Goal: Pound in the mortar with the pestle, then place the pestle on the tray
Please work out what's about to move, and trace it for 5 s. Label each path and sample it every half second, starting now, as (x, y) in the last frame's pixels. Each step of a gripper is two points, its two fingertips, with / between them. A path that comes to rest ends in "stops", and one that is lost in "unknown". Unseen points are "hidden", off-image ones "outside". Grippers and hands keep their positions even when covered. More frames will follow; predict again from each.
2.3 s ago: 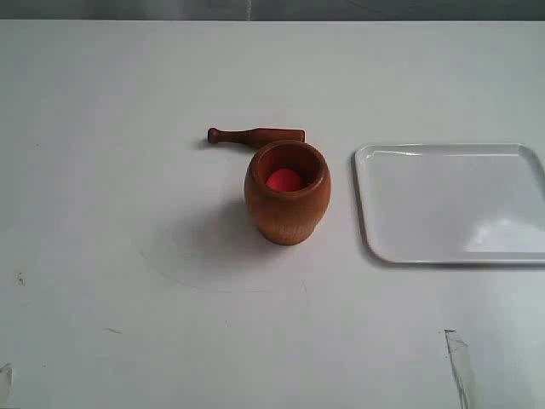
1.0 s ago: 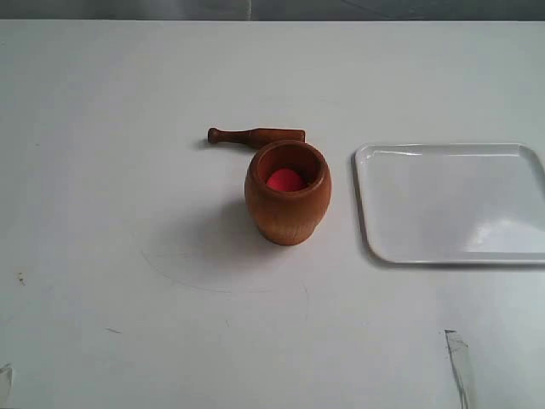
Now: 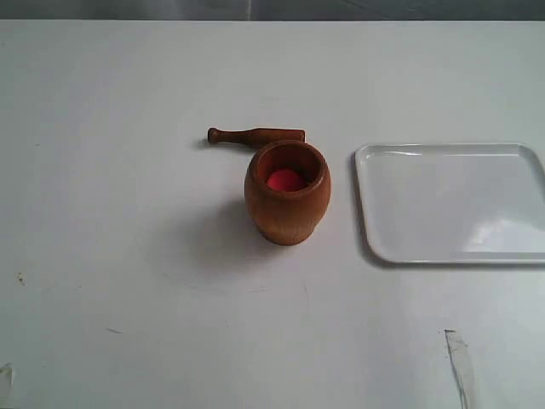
brown wooden pestle: (257, 136) (257, 136) (257, 136) (257, 137) (256, 123) (255, 105) (256, 70) (292, 12) (312, 49) (276, 139) (291, 81)
robot's right gripper: outside (236, 84)/(236, 84) (230, 139)/(241, 107) (222, 153)/(233, 122) (229, 145)/(233, 131) (231, 143)/(235, 131) (216, 64)/(222, 50) outside outside (257, 121)/(271, 110) (278, 23)/(297, 11)

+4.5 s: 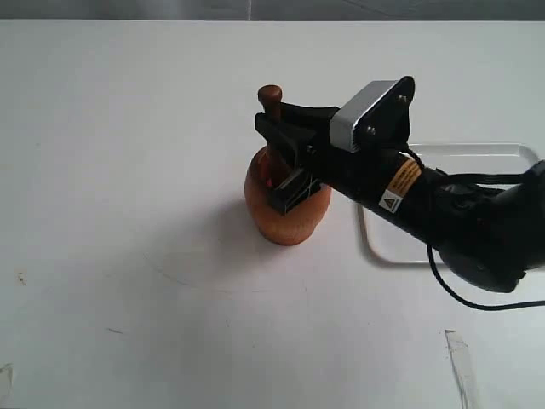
brown wooden pestle: (276, 139) (291, 81) (289, 94) (289, 83) (292, 60) (280, 101) (277, 114) (280, 97) (278, 107) (321, 136) (396, 175)
robot's right gripper: (257, 121)/(271, 110) (278, 23)/(297, 11) (266, 65)/(283, 53) (260, 107)/(275, 97) outside (255, 122)/(269, 111) outside (268, 29)/(287, 15) (254, 123)/(268, 112) outside (444, 95)/(464, 87)

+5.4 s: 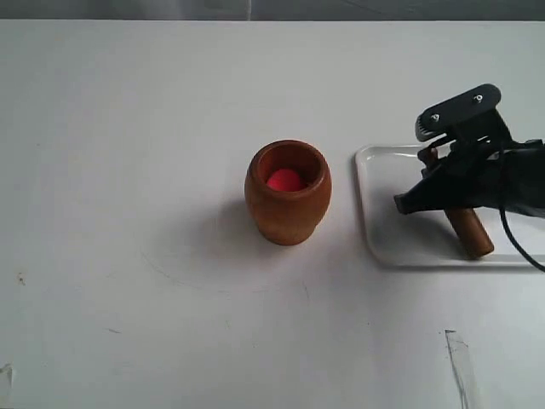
brown wooden pestle: (456, 205) (461, 216) stops
robot's right gripper: (428, 178)/(443, 172) (432, 194)/(447, 187) (440, 120)/(477, 109) (522, 27)/(522, 27) outside (538, 227)/(538, 227) outside outside outside outside outside

